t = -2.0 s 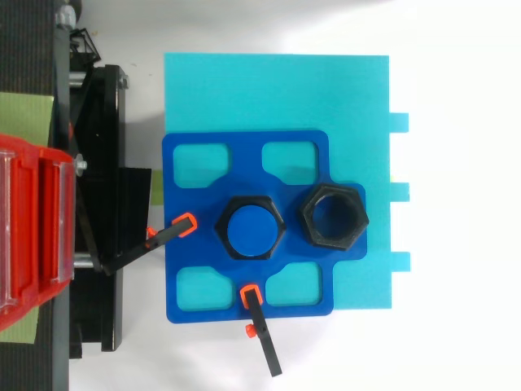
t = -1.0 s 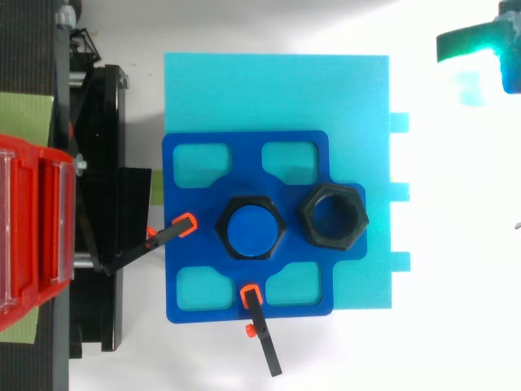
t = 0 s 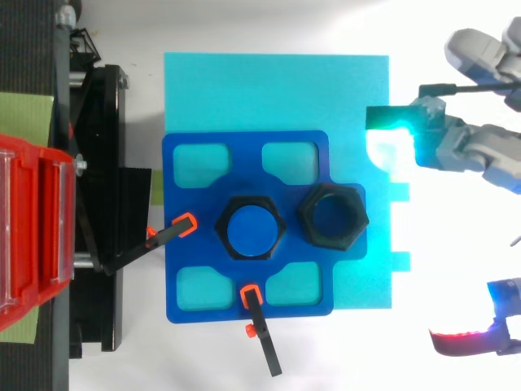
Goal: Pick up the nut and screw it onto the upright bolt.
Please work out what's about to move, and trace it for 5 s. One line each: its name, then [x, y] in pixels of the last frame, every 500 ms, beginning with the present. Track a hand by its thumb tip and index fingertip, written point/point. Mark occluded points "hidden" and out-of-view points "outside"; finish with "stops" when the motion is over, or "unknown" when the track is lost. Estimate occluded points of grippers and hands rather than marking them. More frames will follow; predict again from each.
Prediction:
five-fingered robot hand: [440, 311]/[379, 153] [431, 307]/[376, 152] [416, 295]/[369, 152] [401, 284]/[362, 152] [388, 273]/[356, 149] [377, 264]/[350, 141] [372, 263]/[349, 139] [370, 267]/[352, 142] [366, 271]/[356, 143] [374, 249]/[377, 120] [376, 248]/[388, 124]

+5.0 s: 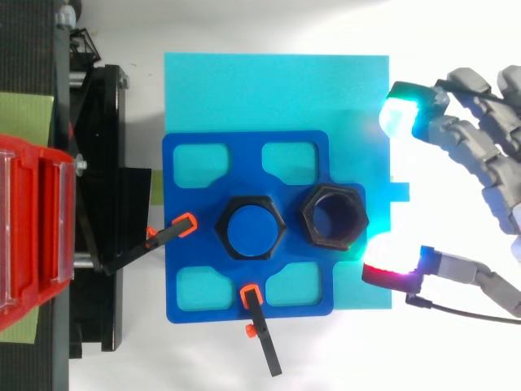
black hex nut: [333, 216] [333, 216] [333, 216] [333, 216] [333, 216] [333, 216] [333, 216] [333, 216] [333, 216] [331, 211] [324, 194]
five-fingered robot hand: [376, 248]/[388, 124] [367, 263]/[378, 134] [361, 277]/[373, 137] [350, 281]/[363, 142] [341, 279]/[350, 144] [337, 276]/[343, 142] [337, 278]/[340, 146] [335, 285]/[333, 158] [334, 280]/[331, 162] [333, 262]/[330, 149] [331, 241]/[328, 141]

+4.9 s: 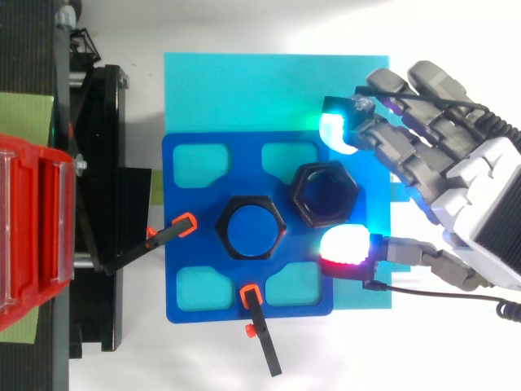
black hex nut: [324, 194] [322, 193] [322, 204] [335, 222] [369, 207] [372, 194] [328, 184] [283, 174] [265, 210] [256, 235] [255, 235]
five-fingered robot hand: [331, 242]/[329, 139] [329, 237]/[326, 149] [328, 248]/[327, 161] [344, 263]/[334, 182] [380, 251]/[367, 162] [386, 242]/[369, 142] [346, 238]/[324, 123] [305, 234]/[278, 104] [288, 261]/[256, 152] [279, 280]/[247, 181] [279, 279]/[246, 183]

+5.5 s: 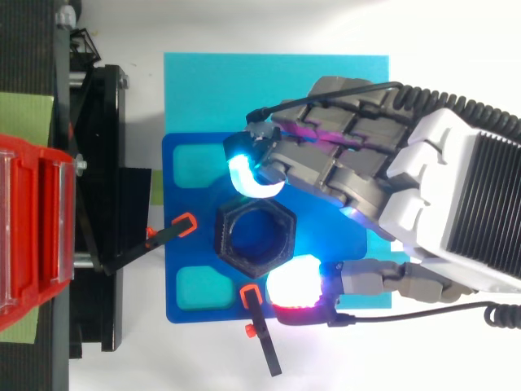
five-fingered robot hand: [279, 279]/[246, 185] [278, 277]/[243, 184] [278, 275]/[242, 182] [278, 275]/[243, 182] [278, 275]/[243, 181] [279, 275]/[244, 179] [271, 274]/[252, 192] [277, 263]/[255, 170] [283, 253]/[259, 147] [282, 248]/[236, 126] [265, 276]/[185, 148]

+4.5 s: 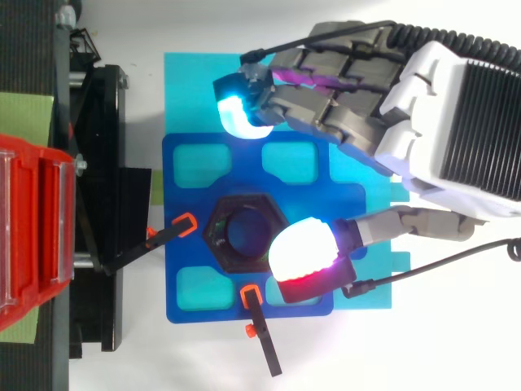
five-fingered robot hand: [282, 248]/[236, 126] [265, 276]/[185, 148] [259, 300]/[173, 177] [260, 323]/[188, 213] [262, 308]/[205, 205] [264, 292]/[223, 197] [265, 275]/[241, 190] [265, 250]/[255, 179] [295, 216]/[283, 145] [322, 180]/[293, 88] [307, 222]/[228, 97]

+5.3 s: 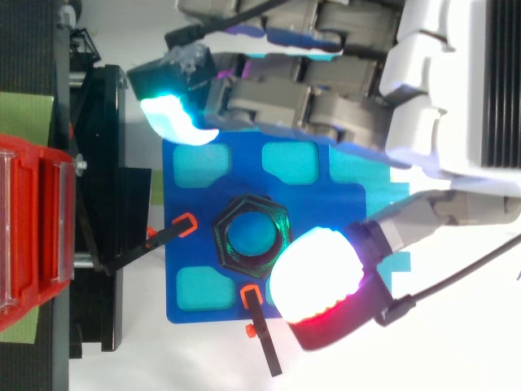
five-fingered robot hand: [287, 276]/[168, 130] [282, 299]/[171, 165] [278, 323]/[174, 200] [275, 341]/[176, 228] [275, 340]/[180, 232] [280, 328]/[192, 227] [286, 303]/[216, 210] [291, 278]/[240, 192] [288, 283]/[231, 190] [282, 295]/[214, 191] [277, 307]/[196, 192]

